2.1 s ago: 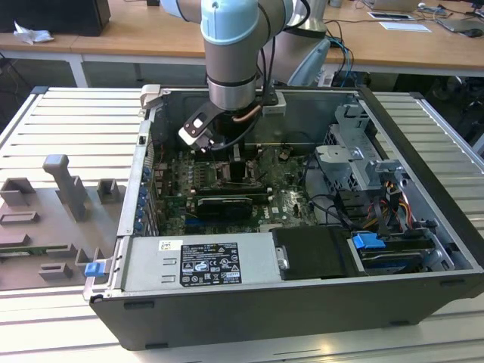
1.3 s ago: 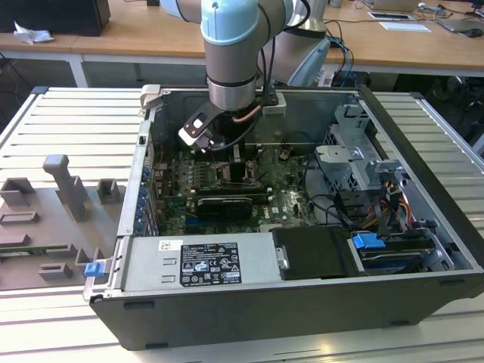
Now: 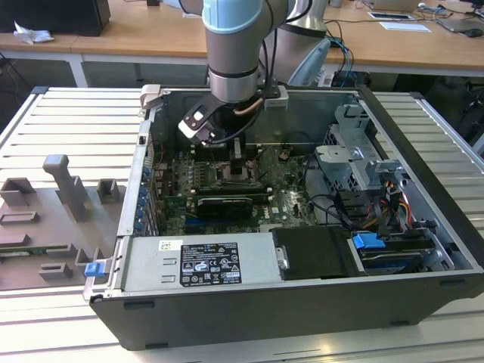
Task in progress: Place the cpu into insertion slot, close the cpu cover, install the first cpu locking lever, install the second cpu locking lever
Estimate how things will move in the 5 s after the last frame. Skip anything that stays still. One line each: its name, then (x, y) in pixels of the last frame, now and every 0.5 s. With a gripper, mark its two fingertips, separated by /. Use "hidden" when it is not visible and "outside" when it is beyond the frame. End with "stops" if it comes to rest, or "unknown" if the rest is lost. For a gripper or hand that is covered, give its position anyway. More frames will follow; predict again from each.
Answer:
gripper: (237, 174)/(236, 169) (236, 169)/(236, 169) (236, 168)/(236, 168) (236, 165)/(236, 165) (242, 161)/(242, 161) (244, 161)/(244, 161) (244, 160)/(244, 160) (246, 160)/(246, 160) (246, 157)/(246, 157) (249, 156)/(249, 156) (249, 154)/(249, 153)

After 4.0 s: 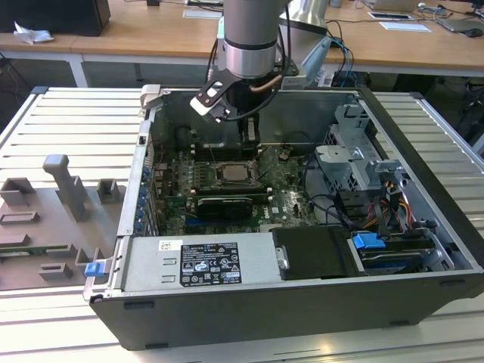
gripper: (246, 157)/(246, 157) (249, 156)/(249, 156) (249, 154)/(249, 153) (250, 150)/(250, 150) (251, 148)/(251, 148) (252, 141)/(252, 141) (263, 141)/(263, 141) (267, 144)/(267, 144) (269, 145)/(269, 145) stops

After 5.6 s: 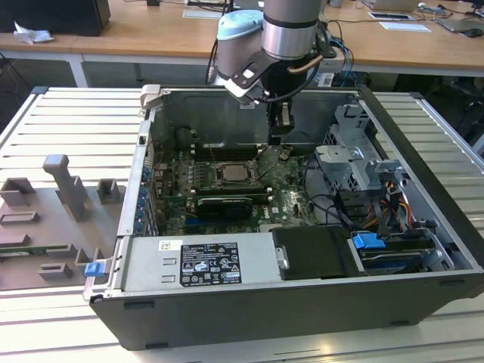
gripper: (274, 145)/(274, 145) (276, 146)/(276, 145) (280, 149)/(280, 149) (282, 151)/(282, 150) (284, 153)/(284, 152) (283, 157)/(283, 157) (282, 158)/(282, 158) (279, 158)/(279, 158) (277, 158)/(277, 158) stops

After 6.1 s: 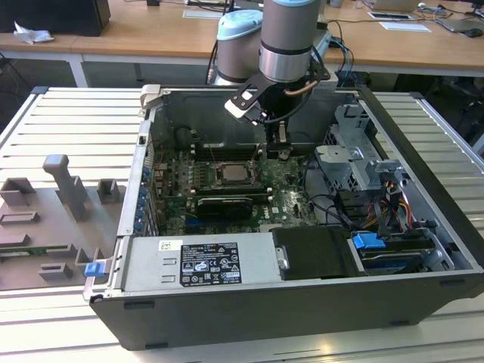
metal CPU socket cover: (256, 160) (255, 160) (254, 160) (254, 160) (253, 160) (252, 160) (248, 160) (243, 164) (236, 172) stops
gripper: (272, 159)/(272, 158) (270, 159)/(270, 158) (269, 159)/(269, 158) (268, 159)/(268, 158) (266, 159)/(266, 159) (264, 159)/(264, 159) (262, 159)/(262, 159) (261, 159)/(261, 159) (260, 159)/(260, 159) (257, 160)/(257, 160) (254, 164)/(254, 163)

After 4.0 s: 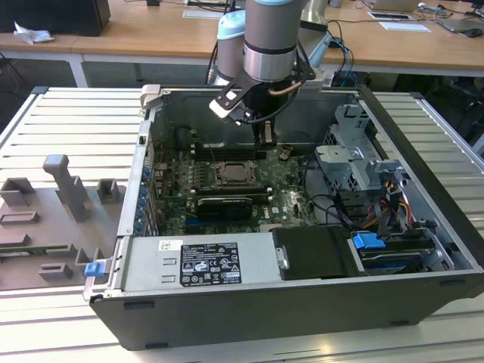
gripper: (260, 159)/(260, 159) (257, 160)/(257, 160) (254, 164)/(254, 163) (250, 164)/(250, 164) (243, 165)/(243, 165) (238, 166)/(238, 166) (237, 166)/(237, 166) (235, 166)/(235, 166) (235, 166)/(235, 165) (235, 165)/(235, 164) (235, 159)/(235, 158)

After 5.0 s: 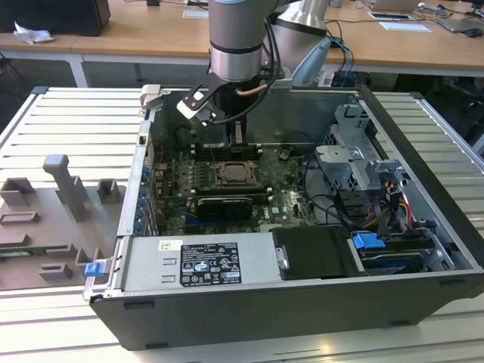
gripper: (235, 159)/(235, 158) (236, 155)/(236, 154) (236, 150)/(236, 149) stops

